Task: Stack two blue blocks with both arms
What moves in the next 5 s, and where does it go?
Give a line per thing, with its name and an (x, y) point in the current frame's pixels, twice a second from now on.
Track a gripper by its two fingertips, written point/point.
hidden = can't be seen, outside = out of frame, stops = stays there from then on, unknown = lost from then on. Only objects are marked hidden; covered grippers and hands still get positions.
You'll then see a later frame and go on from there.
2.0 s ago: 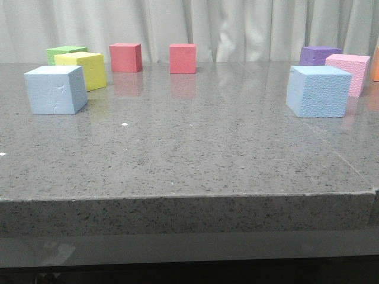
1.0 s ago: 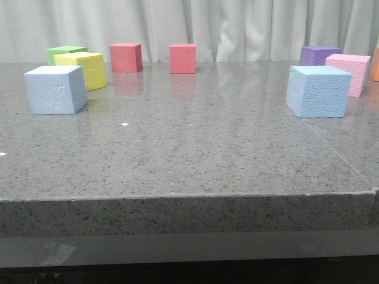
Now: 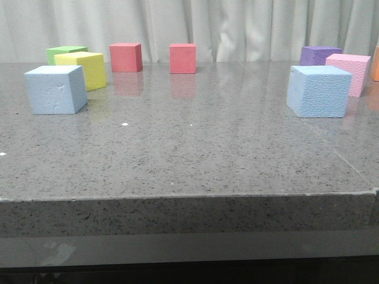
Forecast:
light blue foam block: (319, 91) (319, 91) (319, 91) (319, 91) (319, 91) (319, 91) (319, 91) (318, 88) (293, 76) (223, 62) (213, 93)
robot's right gripper: outside outside outside outside outside outside (290, 22)/(339, 28) (279, 75)/(323, 79) (269, 46)/(305, 52) (188, 41)/(225, 46) (181, 79)/(217, 82)

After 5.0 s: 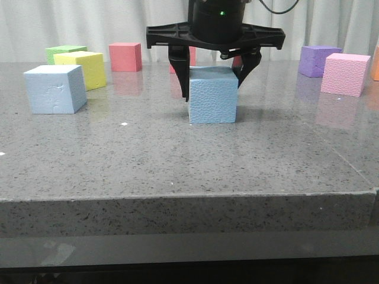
light blue foam block: (56, 89) (56, 89) (56, 89) (56, 89) (56, 89) (56, 89) (56, 89) (56, 89) (56, 89) (61, 85) (134, 59)
robot's left gripper: outside outside outside outside outside outside outside (16, 1)/(59, 6) (45, 46)/(87, 49) (55, 55)/(87, 58) outside
robot's right gripper: (181, 79)/(217, 82) (180, 23)/(228, 26) outside outside outside outside stops

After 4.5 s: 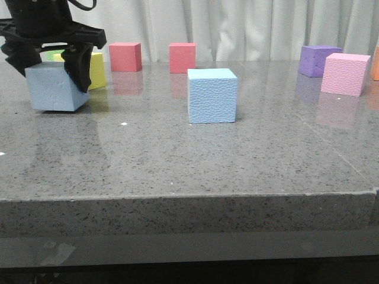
light blue foam block: (57, 86) (130, 60) (203, 35) (213, 43) (214, 49) (217, 52) stops
robot's left gripper: (54, 56)/(86, 59) outside outside outside/(227, 13) outside/(227, 15) outside/(224, 16) outside outside outside outside outside

